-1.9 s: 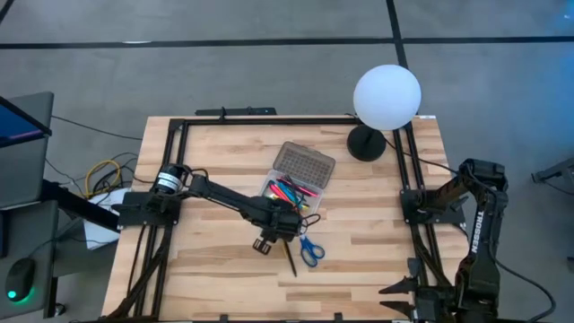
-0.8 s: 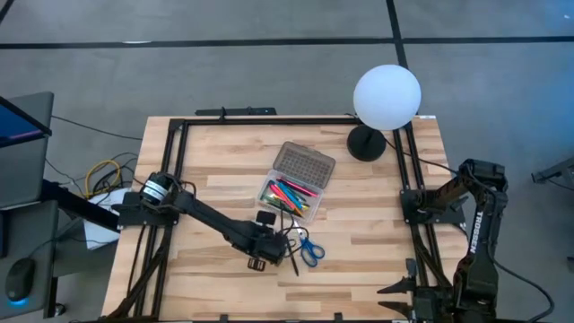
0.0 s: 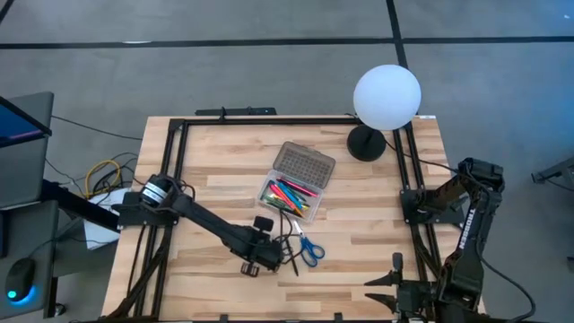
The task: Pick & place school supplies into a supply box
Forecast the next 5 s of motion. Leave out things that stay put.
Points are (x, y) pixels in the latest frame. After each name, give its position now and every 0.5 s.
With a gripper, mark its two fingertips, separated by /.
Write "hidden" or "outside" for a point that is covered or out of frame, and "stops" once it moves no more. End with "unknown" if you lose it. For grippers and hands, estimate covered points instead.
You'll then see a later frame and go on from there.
robot's left gripper: (263, 244)/(261, 250) (256, 244)/(254, 250) (245, 237)/(243, 242) (240, 237)/(238, 243) (239, 237)/(237, 243) (239, 237)/(237, 242) (238, 239)/(238, 240) (240, 241)/(240, 241) (243, 244)/(243, 244) (248, 242)/(247, 242) (243, 237)/(243, 237)
robot's right gripper: (365, 294)/(364, 285) (362, 297)/(361, 289) (361, 298)/(360, 290) (361, 298)/(360, 290) (360, 297)/(360, 289) (356, 294)/(355, 286) (355, 293)/(354, 285) (355, 293)/(354, 285) (355, 293)/(354, 285) (354, 293)/(354, 285) (311, 269)/(312, 261)

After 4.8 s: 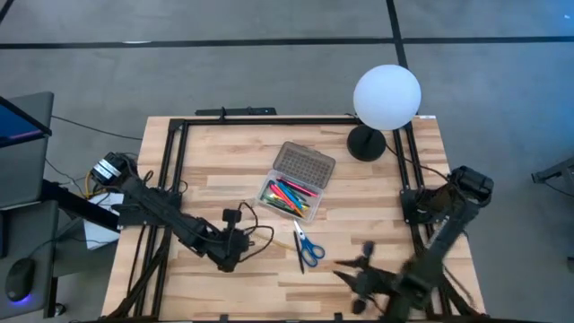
pale yellow pencil: (274, 241) (268, 239) (265, 238) (265, 238) (265, 239) (263, 240) (262, 241) (267, 230) (276, 214) (281, 207) (282, 205)
robot's left gripper: (246, 239)/(246, 239) (239, 245)/(239, 245) (231, 249)/(231, 249) (231, 253)/(231, 253) (231, 254)/(231, 254) (231, 254)/(231, 254) (231, 255)/(231, 255) (231, 256)/(231, 256) (232, 257)/(232, 257) (232, 257)/(232, 257) (232, 275)/(232, 275)
robot's right gripper: (334, 271)/(335, 263) (288, 260)/(288, 253) (277, 243)/(278, 237) (281, 245)/(282, 239) (282, 245)/(283, 239) (286, 245)/(286, 244) (281, 245)/(281, 245) (281, 227)/(281, 227) (297, 207)/(297, 207) (298, 205)/(301, 200) (298, 218)/(302, 211)

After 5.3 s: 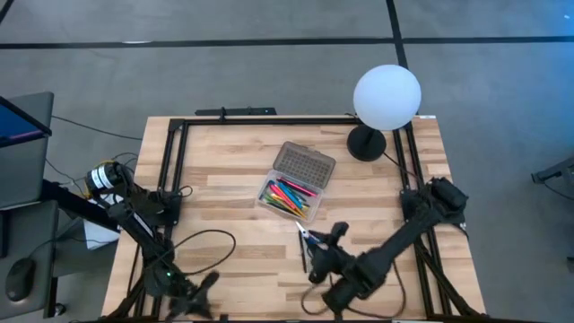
robot's left gripper: (214, 321)/(214, 321) outside outside outside (240, 308)/(240, 308) (292, 278)/(292, 278) (305, 264)/(305, 264) (306, 256)/(303, 260) (306, 249)/(301, 255) stops
robot's right gripper: (305, 237)/(308, 230) (313, 255)/(316, 247) (313, 255)/(316, 248) (313, 255)/(316, 248) (314, 258)/(317, 251) (327, 284)/(329, 275) (341, 303)/(342, 294) stops

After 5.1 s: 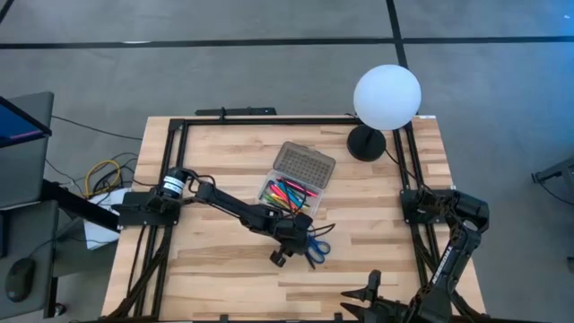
black pen: (304, 251) (305, 251) (301, 252) (299, 253) (287, 254) (284, 249) hidden hidden (295, 191) stops
robot's left gripper: (302, 245)/(298, 252) (295, 252)/(294, 253) (290, 255)/(289, 256) (289, 255)/(288, 255) (285, 253)/(285, 253) (291, 229)/(291, 230) (292, 197)/(292, 198) (292, 190)/(291, 193) (279, 199)/(279, 205) (254, 248)/(253, 255) (229, 272)/(230, 280)
robot's right gripper: (341, 303)/(342, 294) (341, 303)/(342, 294) (341, 303)/(341, 294) (341, 303)/(342, 294) (341, 304)/(342, 295) (341, 303)/(341, 294) (338, 301)/(339, 292) (337, 300)/(338, 291) (329, 284)/(330, 275) (322, 257)/(324, 249) (325, 254)/(327, 247)

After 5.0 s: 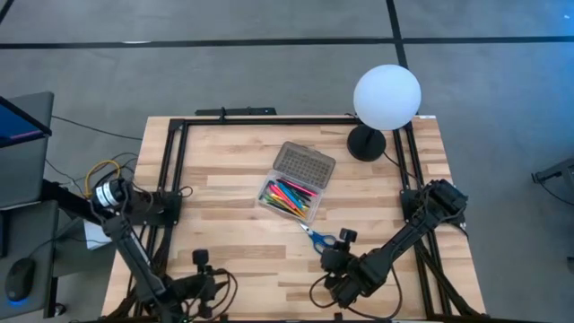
blue-handled scissors: (318, 240) (317, 239) (315, 241) (313, 253) (319, 275) (320, 274) (322, 272) (322, 260) (320, 257) stops
robot's right gripper: (325, 254)/(327, 247) (327, 250)/(329, 243) (326, 247)/(329, 240) (331, 257)/(332, 250) (334, 265)/(334, 257) (326, 273)/(324, 265) (328, 264)/(328, 257) (328, 256)/(329, 248) (332, 264)/(332, 256) (335, 259)/(334, 252) (335, 256)/(335, 249)

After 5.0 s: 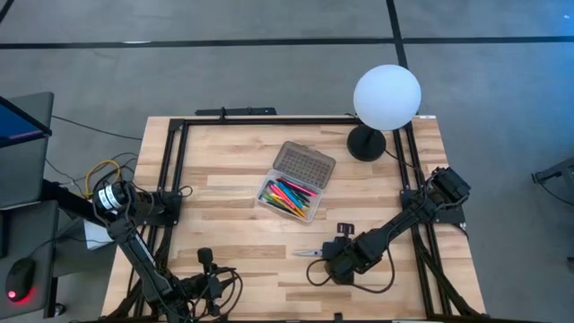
blue-handled scissors: (320, 253) (321, 254) (320, 253) (320, 253) (317, 247) (309, 244) (297, 217) (296, 198) (297, 196) stops
robot's right gripper: (335, 256)/(335, 249) (336, 259)/(337, 245) (335, 256)/(336, 250) (335, 255)/(335, 250) (332, 249)/(332, 245) (322, 246)/(323, 242) (302, 221)/(303, 217) (300, 200)/(302, 196) (300, 200)/(302, 196) (300, 203)/(305, 196) (304, 193)/(309, 185)

